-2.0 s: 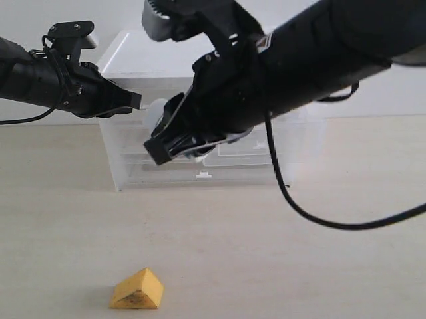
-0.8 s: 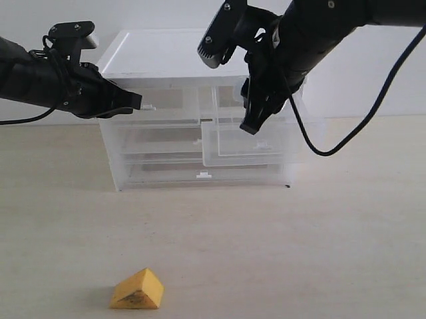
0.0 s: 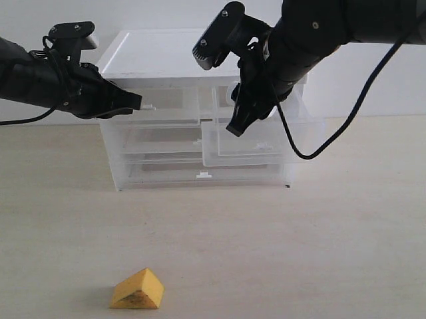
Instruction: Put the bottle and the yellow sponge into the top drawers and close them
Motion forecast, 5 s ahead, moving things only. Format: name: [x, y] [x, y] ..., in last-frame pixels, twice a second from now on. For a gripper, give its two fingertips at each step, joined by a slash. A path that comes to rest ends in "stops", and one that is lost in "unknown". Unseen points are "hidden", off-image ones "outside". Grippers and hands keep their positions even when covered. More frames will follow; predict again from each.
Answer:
white bottle with teal label: [252, 104] [251, 112] [250, 120] [249, 128] [249, 128] [253, 122] hidden hidden hidden hidden [248, 97]
small clear plastic drawer: [260, 132] [260, 132] [260, 132] [260, 132] [260, 132] [260, 128] [252, 114] [249, 107] stops
robot's right gripper: [241, 112]/[253, 92] [239, 114]/[258, 87] [251, 76]/[282, 56] [264, 130]/[304, 120] [252, 172]/[289, 163] [241, 154]/[275, 145] [237, 122]/[269, 117] [228, 114]/[258, 111] [231, 111]/[262, 108] [257, 106]/[282, 100] [284, 96]/[284, 96]

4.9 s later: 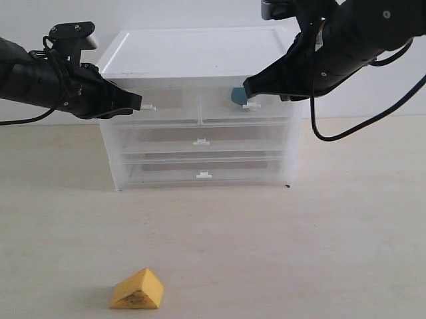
robot's left gripper: [131, 107]/[132, 107] [141, 118]/[143, 119] [133, 104]/[135, 106] [123, 71]/[125, 73] [128, 69]/[130, 72] [124, 76]/[125, 78] [141, 111]/[141, 113] [144, 104]/[148, 117] [141, 91]/[148, 112] [148, 107]/[154, 126] [145, 105]/[151, 124]
robot's right gripper: [284, 94]/[284, 94] [282, 103]/[282, 103] [275, 106]/[275, 106] [286, 107]/[286, 107] [284, 109]/[284, 109] [282, 110]/[282, 110] stops

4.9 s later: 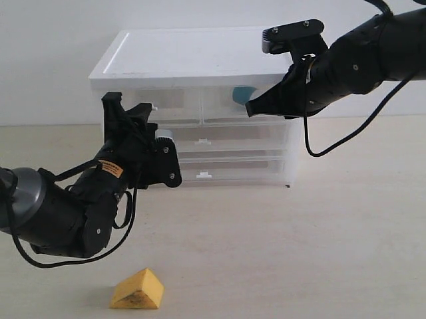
small clear plastic drawer: [152, 106] [152, 106] [152, 106] [152, 106] [152, 106] [152, 106] [152, 107] [150, 110] [146, 115] [144, 119] [142, 122]
robot's left gripper: [147, 105]/[153, 125] [149, 103]/[154, 122] [150, 97]/[156, 116] [151, 90]/[157, 110] [154, 98]/[157, 108] [155, 102]/[155, 104] [154, 106]/[155, 108] [155, 112]/[155, 114] [153, 119]/[154, 121] [151, 126]/[152, 129] [148, 133]/[149, 136]

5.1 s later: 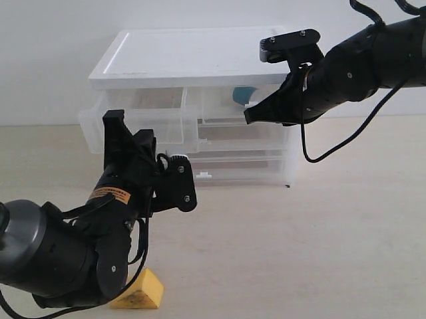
robot's left gripper: [149, 134]/[150, 137] [151, 139]/[152, 141] [148, 143]/[148, 146] [147, 139]/[153, 157] [154, 145]/[162, 173] [103, 169]/[124, 195] [49, 160]/[89, 176] [52, 148]/[80, 158] [91, 168]/[112, 178] [95, 174]/[115, 185] [93, 179]/[113, 189]
robot's right gripper: [279, 115]/[279, 115] [279, 115]/[279, 115] [279, 115]/[279, 115] [279, 115]/[279, 115] [279, 116]/[279, 116] [262, 136]/[281, 130] [229, 183]/[247, 177] [151, 274]/[166, 251] [145, 292]/[162, 256] [147, 305]/[165, 265] [130, 308]/[149, 266]

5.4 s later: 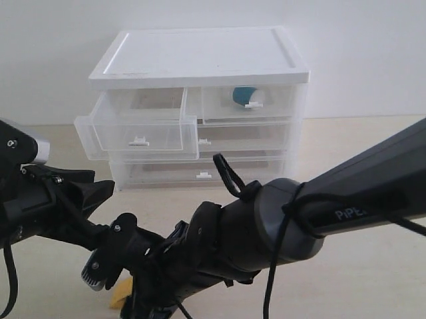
yellow wedge sponge: [135, 292] [125, 288] [133, 274] [137, 250] [133, 195] [127, 133] [127, 81] [146, 103] [158, 127] stops
robot's left gripper: [94, 178]/[113, 189] [93, 179]/[113, 189] [94, 145]/[115, 152] [77, 163]/[97, 173] [71, 162]/[91, 171] [68, 162]/[88, 171] [68, 163]/[88, 171] [68, 163]/[88, 171] [68, 163]/[88, 171] [68, 163]/[88, 171] [83, 160]/[103, 166]
robot's right gripper: [129, 317]/[146, 278] [126, 307]/[137, 283] [125, 287]/[136, 262] [132, 265]/[143, 242] [157, 227]/[169, 208] [120, 137]/[134, 119] [127, 90]/[140, 75] [140, 106]/[152, 92] [138, 110]/[154, 94] [134, 82]/[154, 67] [196, 93]/[219, 80]

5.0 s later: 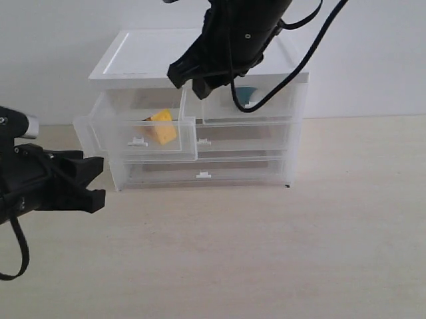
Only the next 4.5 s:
yellow wedge sponge: [160, 127] [160, 122] [163, 113] [165, 108] [165, 108] [164, 108] [164, 106] [164, 102] stops
small clear plastic drawer: [138, 126] [140, 123] [145, 117] [147, 115] [147, 115] [147, 114] [148, 112] [152, 108] stops
robot's left gripper: [83, 160]/[103, 166] [117, 141]/[135, 145] [132, 113]/[150, 115] [145, 93]/[163, 95] [120, 76]/[139, 80] [151, 122]/[169, 128] [166, 116]/[183, 121] [164, 117]/[180, 121] [151, 111]/[167, 116] [116, 76]/[136, 81]
robot's right gripper: [196, 93]/[219, 80] [217, 120]/[240, 109] [227, 122]/[248, 110] [229, 124]/[251, 112] [230, 123]/[251, 110] [229, 106]/[252, 93] [236, 97]/[259, 85] [241, 102]/[264, 89] [242, 98]/[264, 85] [251, 97]/[262, 91]

